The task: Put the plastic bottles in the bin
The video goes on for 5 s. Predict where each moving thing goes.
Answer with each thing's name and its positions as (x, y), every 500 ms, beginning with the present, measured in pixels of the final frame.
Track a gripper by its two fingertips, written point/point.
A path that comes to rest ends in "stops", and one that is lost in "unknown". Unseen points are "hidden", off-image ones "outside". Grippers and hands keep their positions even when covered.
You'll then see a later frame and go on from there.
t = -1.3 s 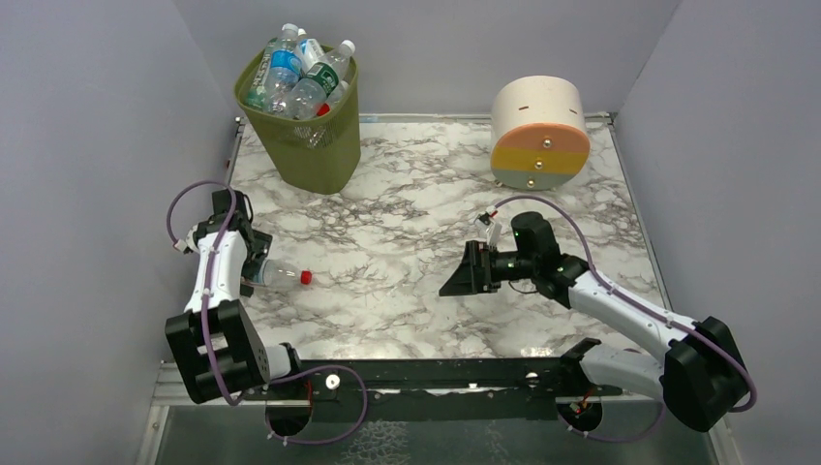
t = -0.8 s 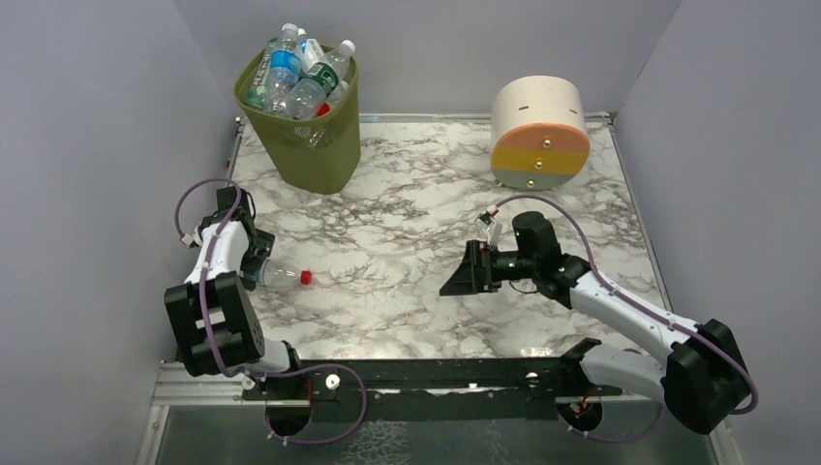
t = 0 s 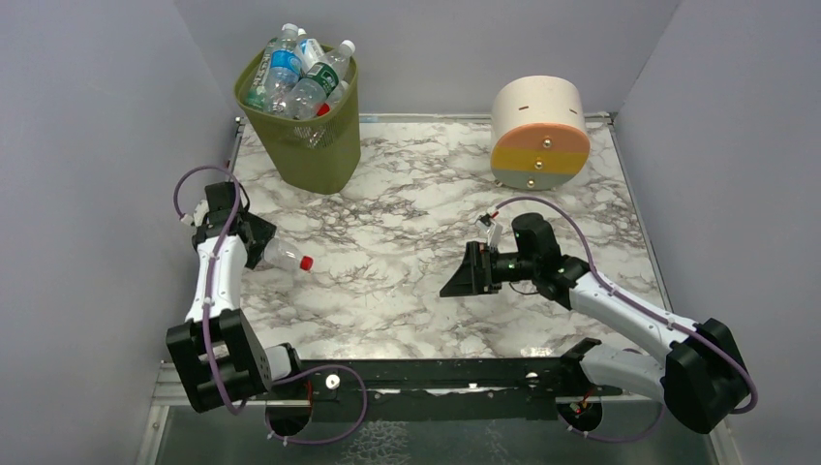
clear plastic bottle with red cap and red label: (272, 252) (263, 188) (250, 118) (237, 79) (223, 49) (227, 48) (231, 52) (250, 63) (252, 67) (246, 73) (241, 80)
left gripper: (268, 232)/(253, 267) (262, 174)/(244, 199) (252, 106)/(234, 129) (235, 69)/(234, 90) (217, 39)/(237, 58) (214, 49)/(241, 53) (222, 59)/(250, 60) (238, 68)/(266, 71) (237, 71)/(269, 73) (218, 70)/(261, 70) (198, 69)/(249, 64)

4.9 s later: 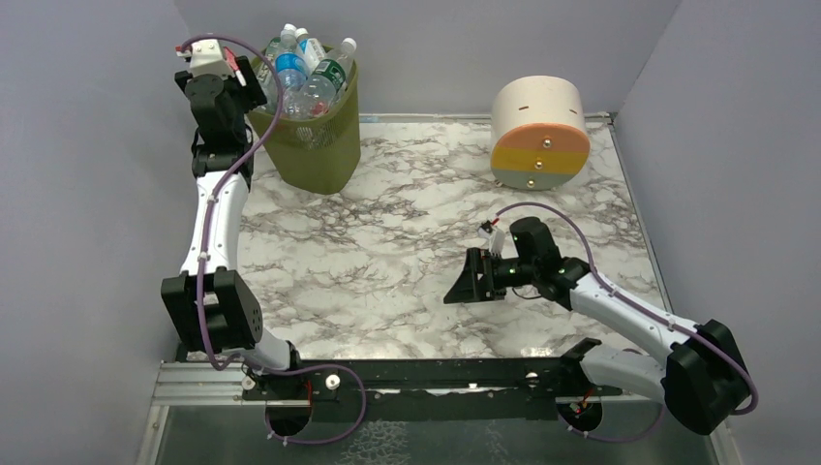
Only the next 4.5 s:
left gripper: (200, 67)/(250, 63) (180, 87)/(239, 73) (204, 119)/(253, 109) (235, 153)/(272, 148) (262, 178)/(293, 176) (278, 195)/(308, 192) (285, 205)/(314, 202) (283, 209)/(317, 207) (278, 213)/(320, 211) (272, 216)/(322, 214)
right gripper: (444, 303)/(455, 286) (445, 303)/(457, 286) (464, 292)/(466, 273) (484, 278)/(475, 258) (493, 255)/(483, 233) (516, 226)/(527, 196) (532, 225)/(552, 193) (529, 233)/(546, 203) (523, 239)/(534, 211) (517, 245)/(521, 218)

